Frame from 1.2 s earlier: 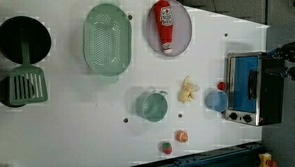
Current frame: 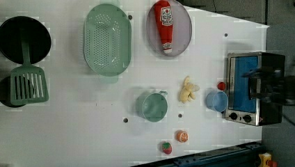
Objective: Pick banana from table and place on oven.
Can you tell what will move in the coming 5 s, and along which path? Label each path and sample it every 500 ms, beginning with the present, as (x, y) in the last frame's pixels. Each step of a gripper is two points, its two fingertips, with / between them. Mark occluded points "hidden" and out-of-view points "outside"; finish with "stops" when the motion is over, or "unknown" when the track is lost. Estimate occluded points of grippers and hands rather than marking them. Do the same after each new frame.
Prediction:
peeled plush banana: (188, 90) (188, 90) (188, 90) (189, 88) (190, 87) (219, 91) (262, 95) (282, 86) (280, 97) (283, 104) (277, 103)
black robot gripper: (242, 77)/(251, 95) (213, 77)/(223, 93) (195, 77)/(204, 90) (192, 79)/(199, 89) (191, 81)/(196, 88) (220, 84)/(226, 92) (264, 87)/(270, 96) (288, 78)/(293, 86) (284, 89)/(288, 96) (285, 95)/(291, 104) (285, 84)/(294, 106)

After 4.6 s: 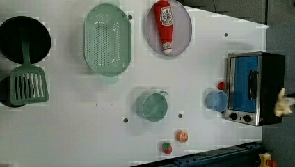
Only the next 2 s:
peeled plush banana: (283, 104) (277, 102) stops
black robot gripper: (286, 96)/(291, 105) (284, 83)/(294, 106) (285, 85)/(294, 108) (286, 87)/(294, 110) (287, 89)/(294, 111)

